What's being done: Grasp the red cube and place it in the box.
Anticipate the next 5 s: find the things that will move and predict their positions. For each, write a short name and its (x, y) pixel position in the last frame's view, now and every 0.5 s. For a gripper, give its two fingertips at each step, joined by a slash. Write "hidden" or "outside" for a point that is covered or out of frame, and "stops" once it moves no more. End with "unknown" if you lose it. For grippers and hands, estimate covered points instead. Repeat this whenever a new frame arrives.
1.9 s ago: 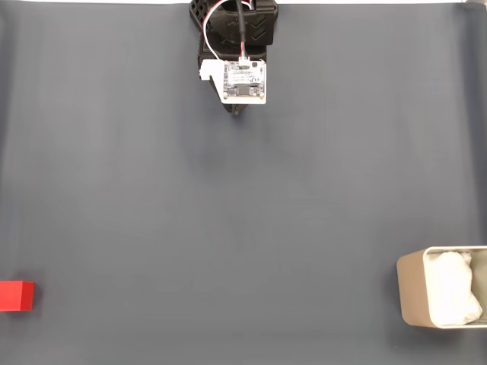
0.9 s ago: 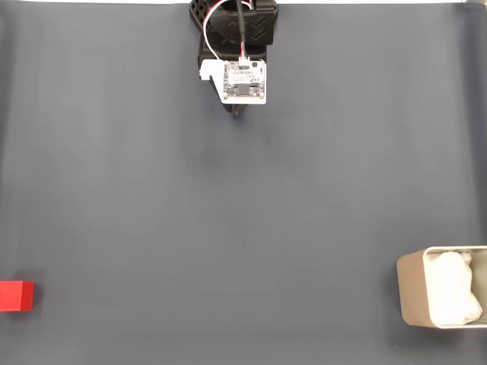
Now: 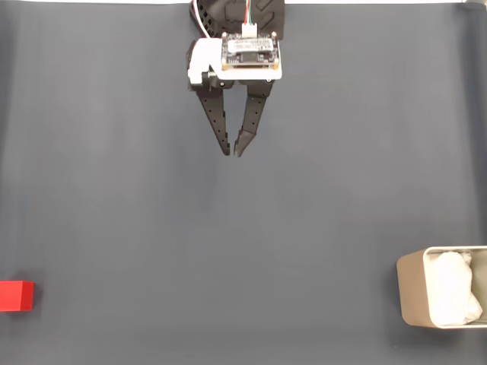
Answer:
gripper: (246, 151)/(246, 151) (229, 162)/(229, 162) (169, 182)/(169, 182) (98, 197)/(97, 197) (57, 223)/(55, 224) (25, 252)/(12, 261) outside outside outside (4, 280)/outside (12, 293)/outside

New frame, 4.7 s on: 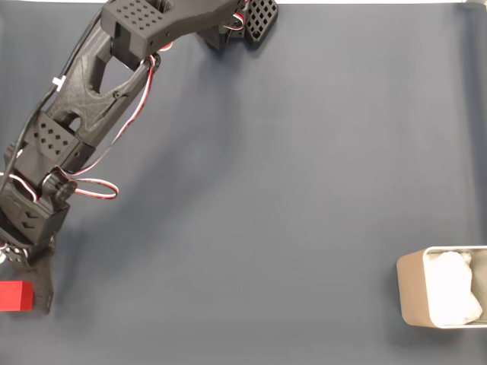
red cube: (16, 296) (16, 297) (17, 297) (20, 303) (22, 304) (21, 305) (23, 305) (23, 304) (20, 303) (36, 306) (138, 329)
gripper: (7, 282)/outside (14, 294)/outside (15, 296)/outside (28, 297)/outside (33, 301)/outside (21, 310)/outside (26, 307)/(1, 327) (25, 307)/(2, 325) (25, 306)/(12, 317) (42, 305)/(29, 317) (124, 333)/(116, 348)

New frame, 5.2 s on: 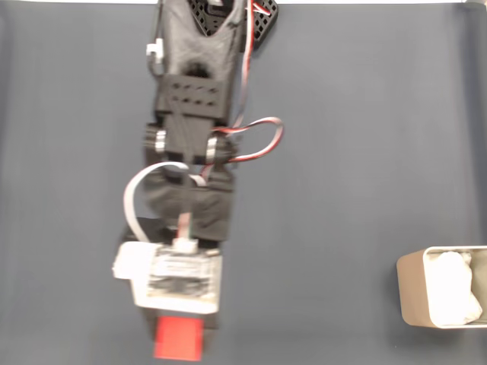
red cube: (179, 338) (291, 314) (404, 291) (445, 279) (469, 270) (475, 271) (475, 275) (476, 278) (460, 284) (440, 290) (440, 290)
gripper: (174, 341)/(168, 356) (299, 329)/(303, 344) (399, 302)/(411, 314) (456, 273)/(472, 284) (465, 271)/(481, 281) (481, 282)/outside (475, 283)/outside (474, 285)/outside (470, 285)/outside (467, 286)/outside (467, 289)/outside

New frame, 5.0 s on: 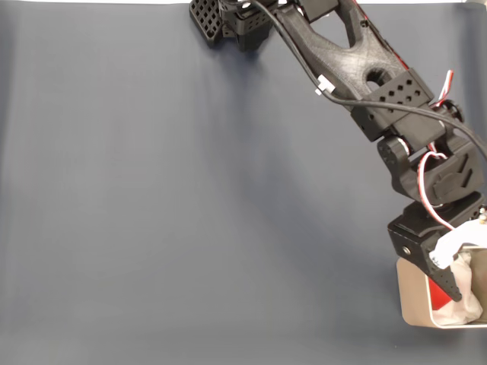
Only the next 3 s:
gripper: (467, 289)/outside (466, 292)/outside (342, 309)/(342, 309) (243, 201)/(243, 201) (240, 149)/(240, 149) (239, 95)/(239, 95) (239, 92)/(239, 92)

